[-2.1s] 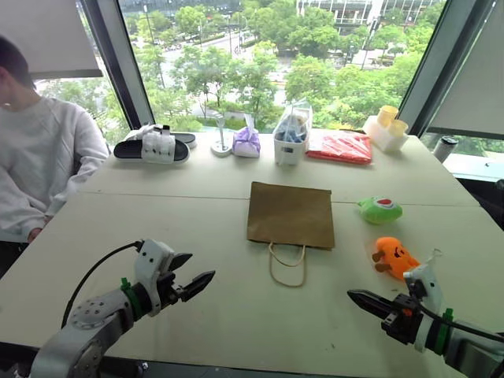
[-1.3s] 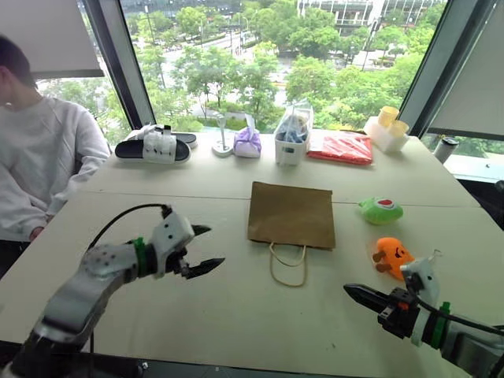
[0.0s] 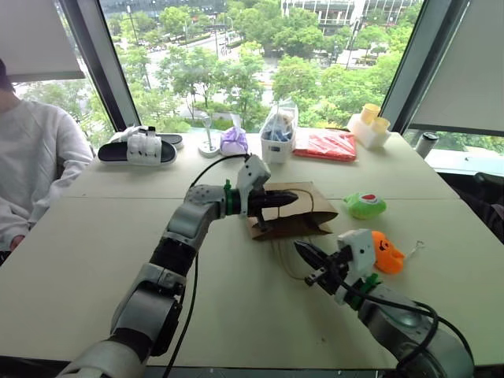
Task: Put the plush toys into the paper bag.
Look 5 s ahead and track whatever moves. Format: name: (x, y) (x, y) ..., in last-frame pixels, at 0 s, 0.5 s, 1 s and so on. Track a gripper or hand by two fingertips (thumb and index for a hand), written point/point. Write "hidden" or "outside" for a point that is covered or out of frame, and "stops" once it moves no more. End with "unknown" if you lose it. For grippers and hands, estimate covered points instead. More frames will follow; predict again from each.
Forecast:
brown paper bag: (290, 211) (288, 210) (285, 216) (282, 220) (277, 222) (272, 225) stops
orange plush toy: (381, 252) (381, 252) (381, 252) (379, 250) (379, 250) (379, 250) (380, 251) (380, 251) (380, 251) (376, 242) (354, 214)
left gripper: (298, 195)/(298, 198) (300, 196)/(300, 198) (302, 202)/(302, 204) (303, 206)/(303, 208) (305, 191)/(305, 193) (307, 176)/(307, 178) (323, 187)/(323, 190) (313, 187)/(313, 190) (317, 190)/(317, 193) (316, 191)/(316, 193) (314, 187)/(314, 189)
right gripper: (294, 243)/(296, 241) (292, 240)/(294, 238) (297, 240)/(300, 239) (299, 240)/(302, 239) (279, 229)/(281, 227) (258, 218)/(261, 216) (258, 218)/(262, 215) (343, 219)/(345, 217) (367, 237)/(393, 230) (363, 237)/(382, 229) (335, 213)/(348, 203)

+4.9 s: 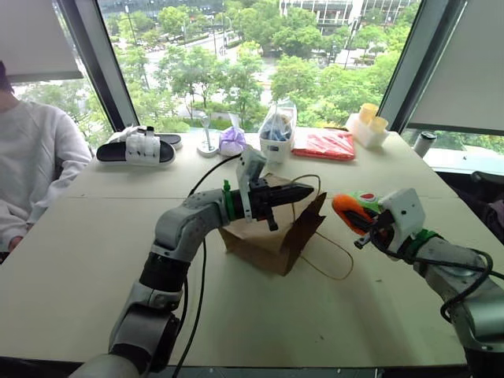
orange plush toy: (354, 214) hidden hidden hidden hidden (282, 232) (282, 232) hidden hidden hidden hidden
green plush toy: (364, 205) (364, 205) (365, 205) (363, 205) (352, 202) hidden (350, 198) (325, 216) (300, 233) stops
left gripper: (313, 187)/(313, 189) (315, 187)/(315, 189) (316, 187)/(316, 190) (309, 184)/(309, 187) (309, 183)/(309, 186) (302, 181)/(302, 183) (304, 178)/(304, 181) (310, 176)/(310, 178) (316, 173)/(316, 176) (310, 171)/(310, 173) (308, 172)/(308, 174)
right gripper: (343, 211)/(356, 202) (303, 219)/(315, 208) (263, 226)/(273, 213) (322, 205)/(351, 180) (332, 200)/(363, 191) (341, 198)/(364, 191) (337, 198)/(354, 188) (309, 217)/(324, 202) (281, 236)/(294, 217) (308, 243)/(319, 224) (334, 247)/(340, 236)

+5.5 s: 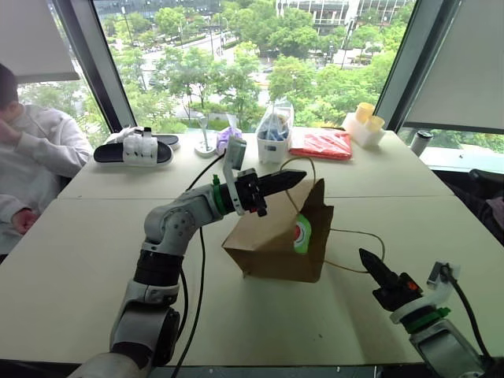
brown paper bag: (280, 234) (285, 234) (289, 233) (292, 232) (304, 234) (304, 234) (307, 235) (317, 238) (331, 233) (322, 222) (315, 215)
green plush toy: (298, 234) (295, 233) (291, 232) (287, 232) (299, 231) (298, 231) (302, 232) hidden hidden hidden hidden
left gripper: (306, 172)/(306, 174) (286, 180)/(289, 183) (260, 191)/(266, 196) (235, 202)/(244, 209) (254, 233)/(271, 258) (276, 228)/(297, 259) (286, 235)/(307, 268) (300, 251)/(302, 256) (302, 231)/(303, 233) (286, 213)/(292, 228) (278, 195)/(287, 225)
right gripper: (359, 250)/(361, 248) (345, 250)/(350, 245) (325, 262)/(335, 252) (305, 273)/(319, 259) (303, 254)/(306, 252) (301, 254)/(304, 251) (297, 250)/(300, 247) (299, 246)/(302, 243) (317, 235)/(319, 234) (327, 240)/(329, 238) (331, 242)/(333, 239)
hand on the left: (36, 214)/(26, 230) (34, 216)/(24, 232) (31, 219)/(21, 233) (28, 222)/(19, 235) (46, 213)/(36, 226) (44, 214)/(34, 228) (45, 215)/(35, 228) (42, 217)/(32, 231) (43, 217)/(34, 230) (37, 220)/(27, 233) (31, 223)/(21, 236)

